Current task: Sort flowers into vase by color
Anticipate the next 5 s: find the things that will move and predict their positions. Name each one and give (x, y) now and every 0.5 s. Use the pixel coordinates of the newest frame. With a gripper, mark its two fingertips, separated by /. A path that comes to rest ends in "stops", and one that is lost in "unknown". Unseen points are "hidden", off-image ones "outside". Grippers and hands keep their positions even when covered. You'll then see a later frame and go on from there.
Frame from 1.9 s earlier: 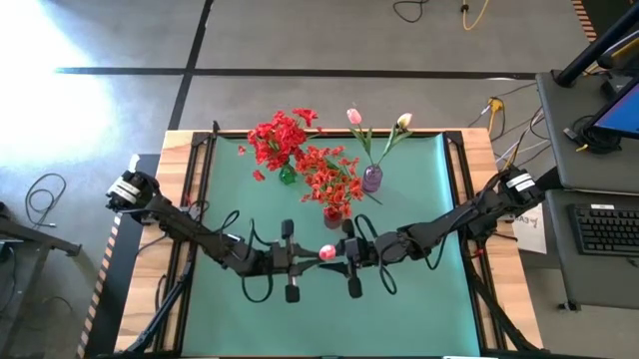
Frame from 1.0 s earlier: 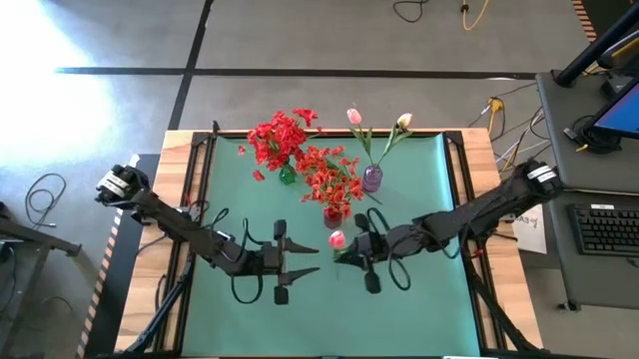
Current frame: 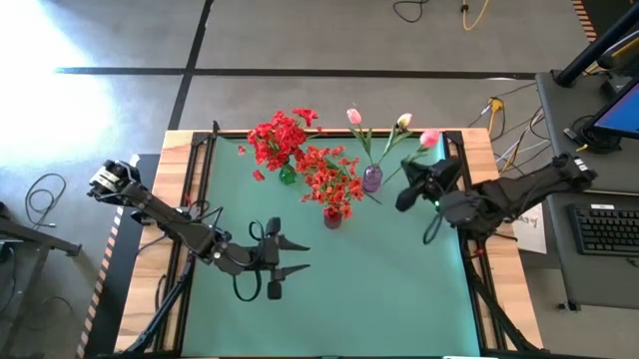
pink tulip: (412, 156) (404, 143) (398, 139) (396, 139) (395, 139) (394, 140) (389, 145) (390, 146) (392, 143) (391, 148) (387, 156)
robot's right gripper: (402, 162)/(402, 162) (398, 145)/(399, 144) (392, 142)/(393, 141) (390, 142)/(391, 141) (390, 142)/(391, 142) (390, 142)/(391, 142) (389, 142)/(393, 141) (390, 143)/(390, 143) (389, 139)/(389, 139) (387, 143)/(389, 142) (384, 147)/(394, 142)

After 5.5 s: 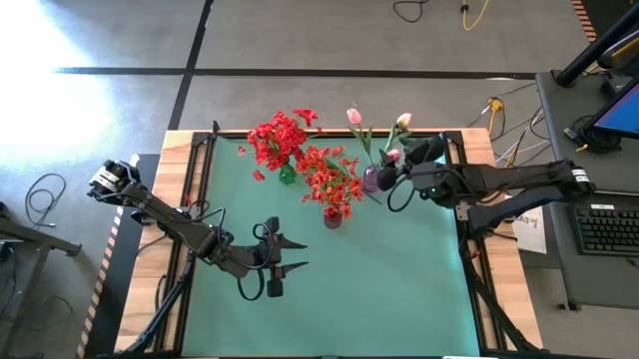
orange-red flower sprig: (329, 171) (329, 171) (329, 171) (329, 171) (329, 171) (329, 171) (329, 171) (330, 172) (332, 177) (336, 185) (348, 199)
robot's right gripper: (381, 150)/(399, 139) (382, 161)/(397, 147) (388, 241)/(387, 220) (388, 242)/(395, 230) (372, 220)/(378, 212) (371, 210)/(376, 201) (374, 205)/(380, 197) (374, 205)/(378, 200) (375, 205)/(375, 205) (384, 216)/(385, 215) (392, 236)/(392, 236)

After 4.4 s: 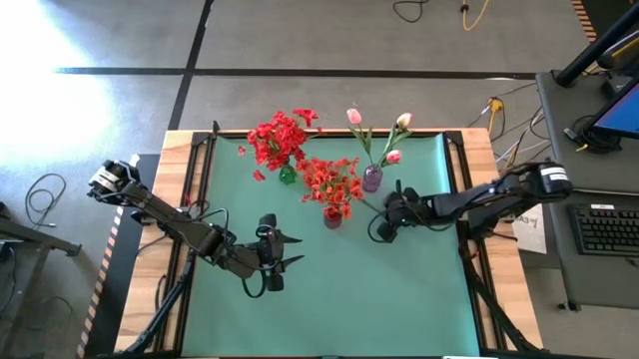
orange-red flower sprig: (333, 182) (347, 198) (350, 201) (350, 202) (350, 202) (350, 202) (350, 202) (352, 202) (353, 202) (365, 207) (387, 234)
robot's right gripper: (382, 212)/(382, 212) (392, 233)/(392, 233) (395, 239)/(395, 239) (396, 244)/(398, 241) (400, 240)/(406, 233) (374, 227)/(381, 216) (360, 220)/(366, 208) (362, 218)/(367, 208) (365, 213)/(365, 213) (381, 219)/(382, 218) (411, 238)/(412, 237)

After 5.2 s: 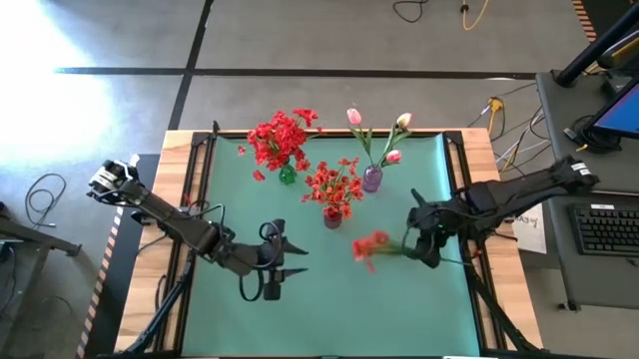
orange-red flower sprig: (395, 249) (363, 270) (357, 266) (342, 259) (335, 266) (332, 272) (339, 266) (344, 259) (348, 246) (356, 219) (353, 216)
robot's left gripper: (308, 254)/(307, 268) (311, 272)/(309, 287) (333, 274)/(332, 289) (342, 257)/(343, 271) (343, 263)/(343, 265) (322, 267)/(322, 267) (325, 259)/(325, 259) (324, 259)/(324, 259) (322, 258)/(324, 265) (311, 248)/(313, 259) (306, 231)/(312, 248)
robot's right gripper: (414, 255)/(415, 254) (378, 273)/(377, 272) (350, 266)/(350, 264) (338, 259)/(337, 257) (337, 264)/(336, 259) (338, 267)/(335, 251) (322, 265)/(322, 245) (316, 259)/(316, 257) (325, 248)/(325, 247) (337, 212)/(338, 211) (336, 213)/(336, 212)

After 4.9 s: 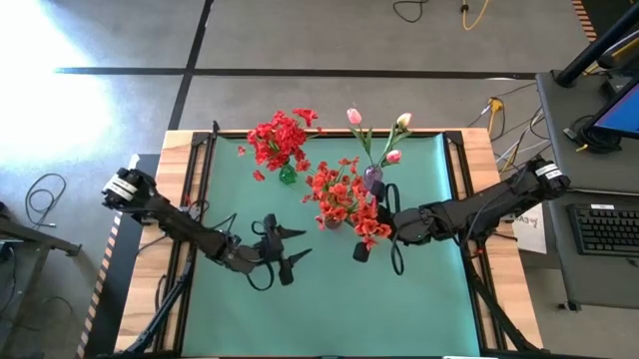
orange-red flower sprig: (353, 217) (349, 210) (347, 207) (345, 205) (343, 202) (342, 198) (340, 196) (340, 196) (340, 194) stops
robot's left gripper: (306, 235)/(311, 251) (311, 218)/(320, 238) (324, 206)/(334, 225) (330, 202)/(340, 220) (331, 200)/(341, 218) (331, 200)/(340, 217) (331, 198)/(340, 216) (331, 199)/(340, 215) stops
robot's right gripper: (336, 213)/(336, 212) (334, 211)/(334, 210) (333, 207)/(333, 207) (333, 204)/(333, 203) (333, 204)/(333, 204) (333, 201)/(333, 201) (333, 198)/(334, 197) stops

